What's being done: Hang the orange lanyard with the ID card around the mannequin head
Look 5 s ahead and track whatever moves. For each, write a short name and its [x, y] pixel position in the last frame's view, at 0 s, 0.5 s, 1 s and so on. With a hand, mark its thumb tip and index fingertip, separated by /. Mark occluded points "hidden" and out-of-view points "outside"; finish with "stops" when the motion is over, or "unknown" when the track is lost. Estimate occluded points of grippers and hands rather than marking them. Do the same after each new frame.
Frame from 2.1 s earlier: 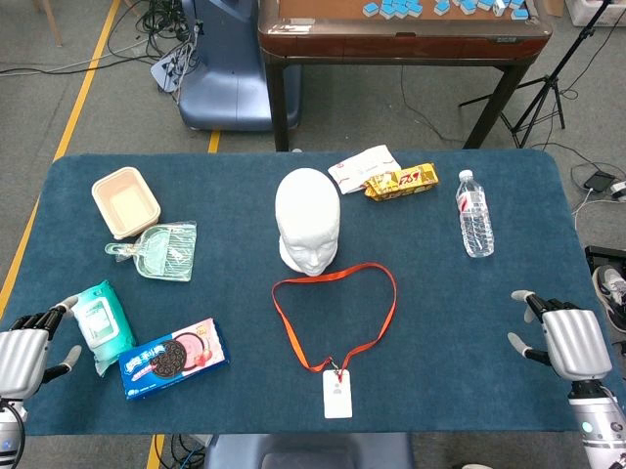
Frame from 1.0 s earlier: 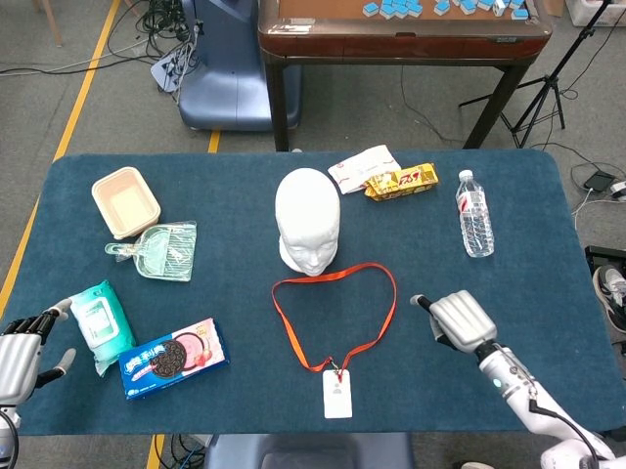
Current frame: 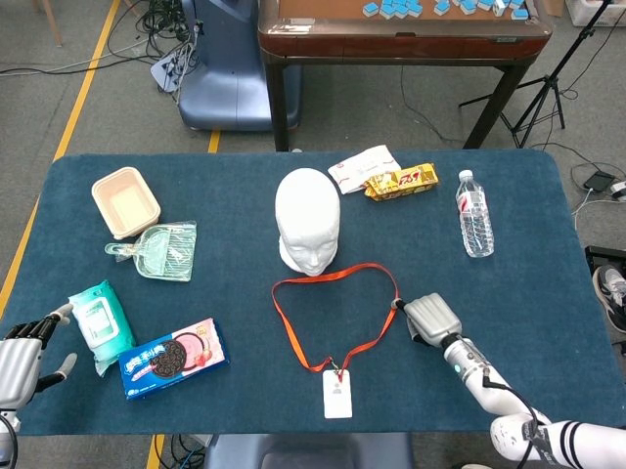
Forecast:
orange lanyard with ID card: [335, 340] [339, 344] [341, 346] [341, 346] [341, 346] [341, 346] [341, 346] [341, 346] [335, 347] [326, 349] [321, 349]
left hand: [73, 356]/[71, 306] [80, 351]/[80, 302] [104, 334]/[113, 285] [166, 321]/[191, 282] [226, 319]/[260, 291] [251, 316]/[285, 296] [256, 315]/[286, 298] [257, 318]/[286, 302] [239, 322]/[267, 308] [222, 326]/[246, 313] [222, 324]/[242, 308]
right hand: [409, 319]/[393, 304] [427, 333]/[410, 314] [437, 326]/[415, 297] [458, 311]/[435, 275] [474, 315]/[453, 276] [480, 320]/[459, 281] [486, 319]/[466, 281] [491, 319]/[472, 281] [491, 320]/[471, 283] stops

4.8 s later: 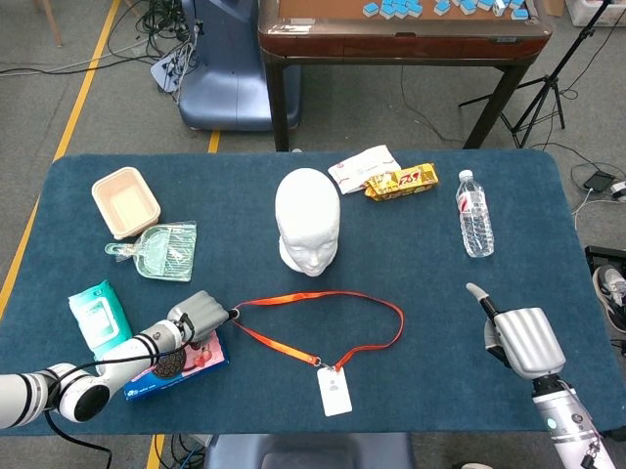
left hand: [215, 327]/[238, 314] [236, 317]/[251, 298] [249, 311]/[259, 293] [254, 309]/[260, 295] [256, 307]/[260, 296] [254, 305]/[256, 296] [253, 305]/[254, 297] [254, 308]/[254, 300] [253, 310]/[253, 302] [253, 311]/[253, 303] [248, 308]/[247, 301]
right hand: [488, 321]/[468, 285] [489, 323]/[468, 286] [493, 324]/[473, 288] [498, 325]/[479, 289] [503, 326]/[484, 289] [505, 326]/[487, 289] [480, 326]/[468, 285] [431, 319]/[428, 287] [391, 306]/[393, 285] [363, 303]/[367, 288] [350, 300]/[353, 289]

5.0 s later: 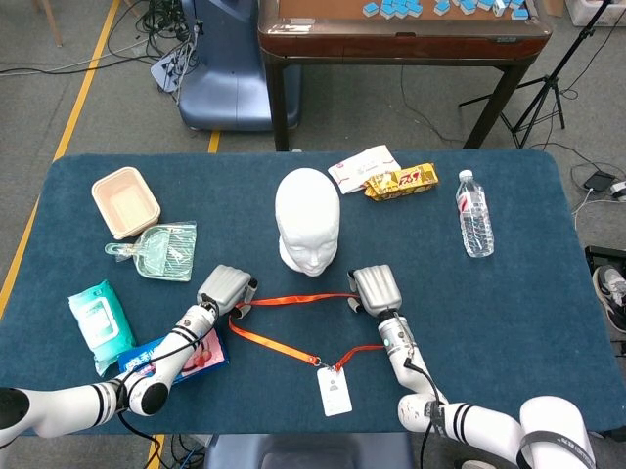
orange lanyard with ID card: [317, 350] [316, 350] [316, 350] [316, 351] [312, 328] [308, 290] [308, 257] [309, 242] [306, 236] [300, 236] [287, 250]
left hand: [248, 308]/[247, 301] [246, 310]/[246, 302] [246, 310]/[245, 303] [246, 311]/[246, 305] [260, 279]/[257, 272] [262, 245]/[258, 239] [252, 215]/[248, 209] [248, 193]/[244, 186] [249, 176]/[245, 170] [246, 169]/[241, 150] [244, 178]/[229, 112]
right hand: [350, 300]/[353, 289] [348, 301]/[352, 292] [350, 300]/[353, 294] [347, 301]/[350, 295] [349, 269]/[353, 262] [358, 230]/[362, 222] [373, 200]/[377, 193] [379, 186]/[383, 180] [367, 181]/[371, 175] [360, 182]/[367, 164] [352, 196]/[369, 132]

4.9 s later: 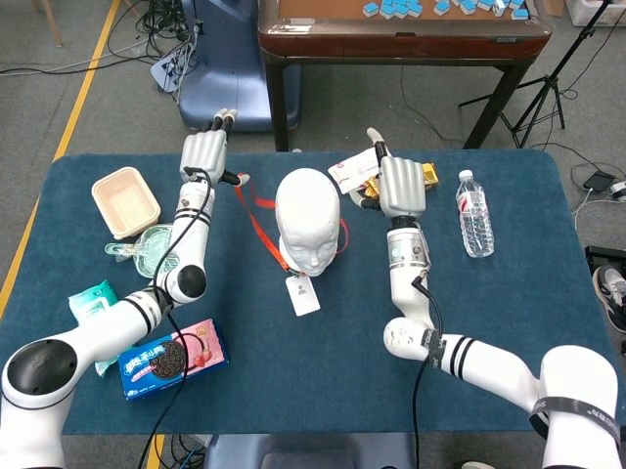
orange lanyard with ID card: [289, 248] [280, 258] [280, 257] [280, 257] [280, 257] [280, 257] [280, 257] [280, 257] [280, 258] [284, 261] [285, 262]
left hand: [247, 177]/[233, 111] [230, 183]/[214, 113] [184, 237]/[175, 166] [151, 281]/[143, 210] [178, 305]/[188, 261] [215, 306]/[235, 279] [246, 302]/[268, 281] [257, 298]/[277, 276] [266, 300]/[284, 278] [274, 319]/[295, 298] [281, 319]/[301, 298]
right hand: [352, 192]/[370, 130] [352, 209]/[365, 140] [399, 263]/[400, 196] [430, 299]/[424, 242] [438, 312]/[432, 259] [449, 320]/[444, 267] [458, 324]/[455, 272] [463, 325]/[462, 272] [466, 325]/[466, 272] stops

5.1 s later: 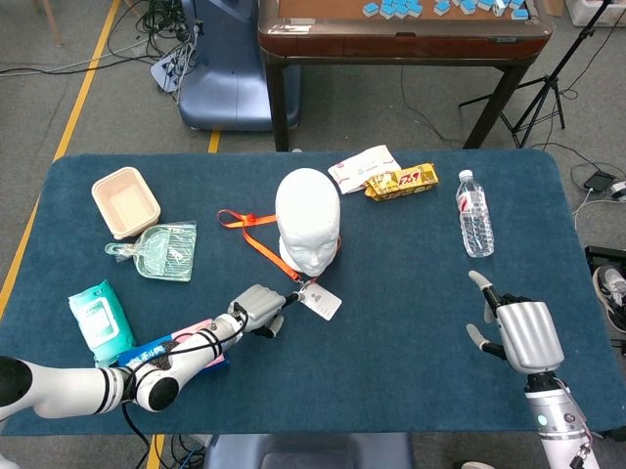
orange lanyard with ID card: [285, 262] [285, 262] [285, 262] [294, 269] [303, 278] [304, 280] [304, 282] [303, 286] stops
left hand: [282, 318]/[302, 296] [296, 305]/[317, 280] [293, 299]/[311, 277] [299, 314]/[320, 292] [302, 326]/[326, 302] [312, 333]/[338, 308] [317, 338]/[343, 314] [316, 350]/[342, 327] [310, 359]/[338, 338] [315, 359]/[342, 336] [317, 362]/[343, 340]
right hand: [468, 326]/[471, 273] [473, 325]/[475, 271] [476, 325]/[479, 271] [477, 326]/[481, 272] [477, 326]/[482, 273] [481, 326]/[486, 274] [486, 326]/[492, 273] [487, 328]/[494, 274] [485, 329]/[492, 276] [487, 330]/[495, 277] [490, 329]/[497, 276]

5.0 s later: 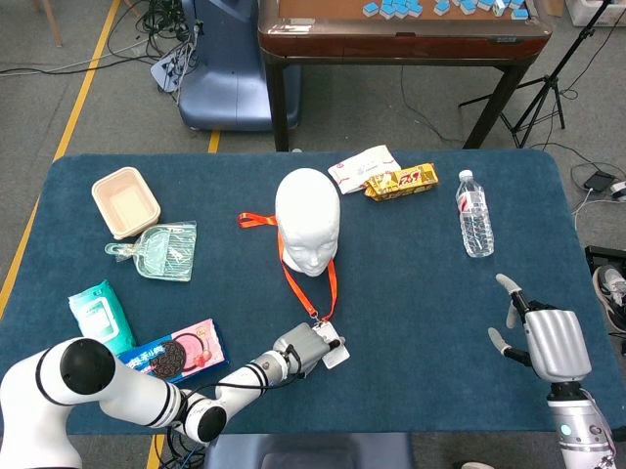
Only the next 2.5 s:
left hand: [317, 362]/[343, 340] [311, 370]/[339, 348] [288, 361]/[317, 337] [241, 339]/[268, 310] [147, 309]/[157, 269] [94, 316]/[79, 264]
right hand: [490, 329]/[497, 276] [488, 330]/[496, 278] [499, 327]/[509, 273] [513, 322]/[526, 267] [515, 322]/[529, 263] [508, 330]/[517, 265]

